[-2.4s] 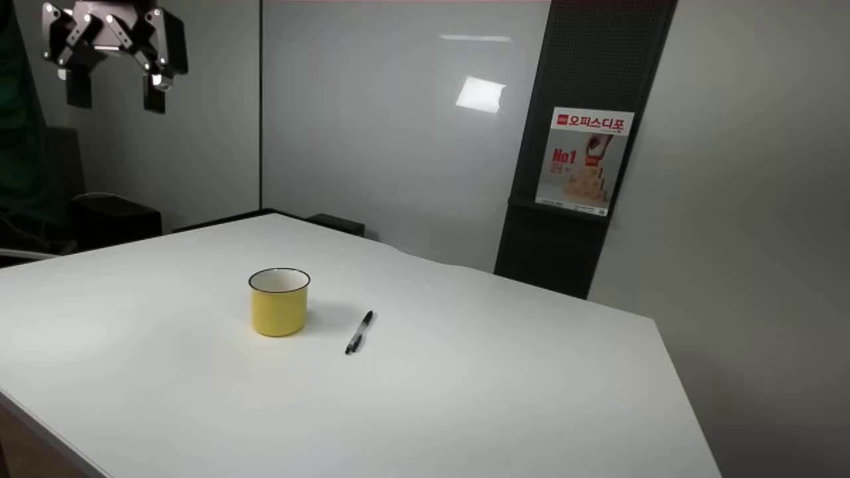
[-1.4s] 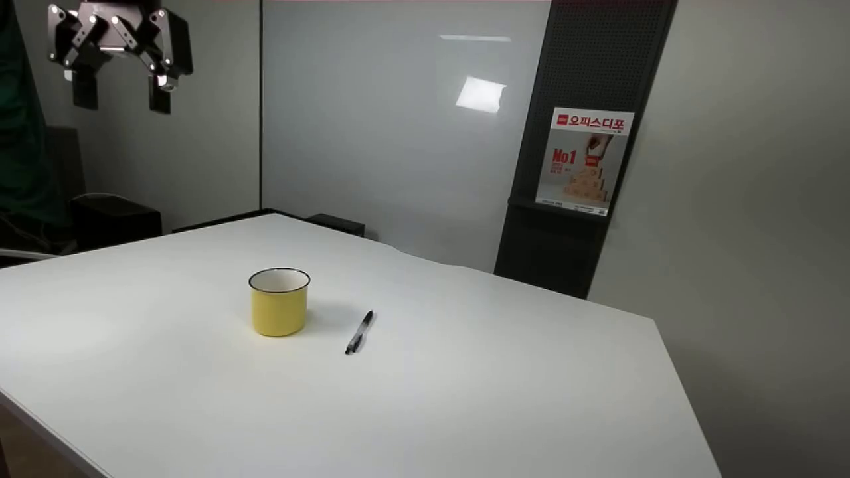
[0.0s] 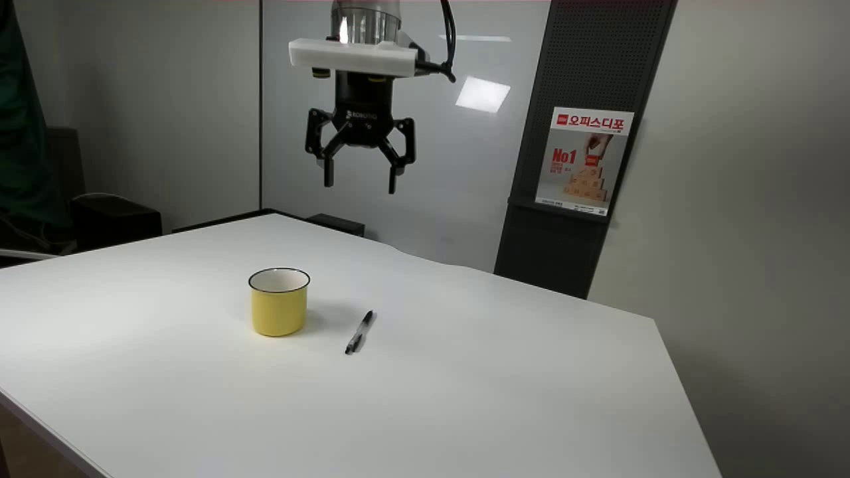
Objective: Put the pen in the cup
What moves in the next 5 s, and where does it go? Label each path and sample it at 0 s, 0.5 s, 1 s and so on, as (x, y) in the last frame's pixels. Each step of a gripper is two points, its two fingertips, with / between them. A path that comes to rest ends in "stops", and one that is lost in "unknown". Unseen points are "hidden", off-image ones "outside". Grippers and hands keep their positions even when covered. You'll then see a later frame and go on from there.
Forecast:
gripper: (390, 192)/(332, 186) (395, 191)/(339, 190) (396, 231)/(344, 229) (400, 273)/(352, 268) (392, 305)/(346, 297) (390, 317)/(345, 308) (389, 322)/(344, 313) (380, 326)/(353, 321) (368, 325)/(363, 324) (366, 323)/(366, 323) (376, 323)/(357, 319)

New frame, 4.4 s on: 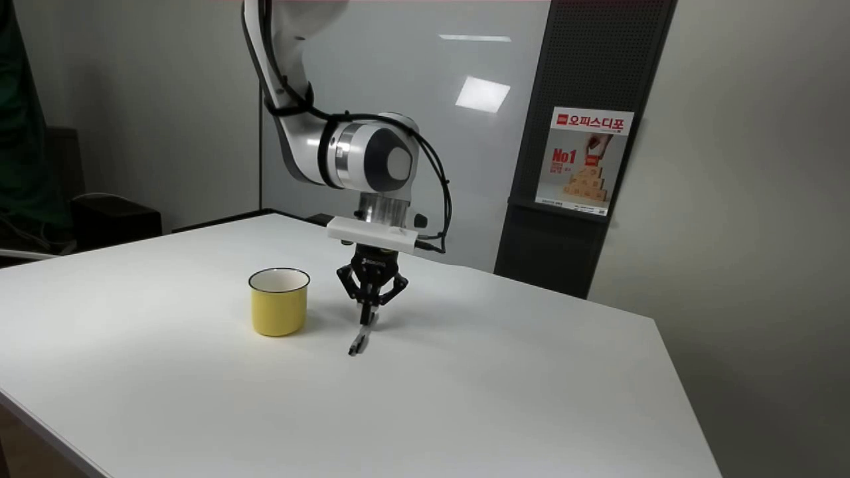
black and clear pen: (364, 333) (364, 333) (363, 333) (363, 333) (361, 329) (369, 296) (335, 250) (298, 204) (282, 196) (280, 219) (273, 238)
gripper: (365, 324)/(365, 324) (374, 323)/(359, 320) (383, 331)/(345, 323) (368, 373)/(330, 364) (364, 343)/(352, 341) (373, 310)/(364, 308) (348, 286)/(337, 284) (295, 192)/(283, 190) (281, 182)/(269, 179) (282, 210)/(270, 206) (273, 229)/(261, 225)

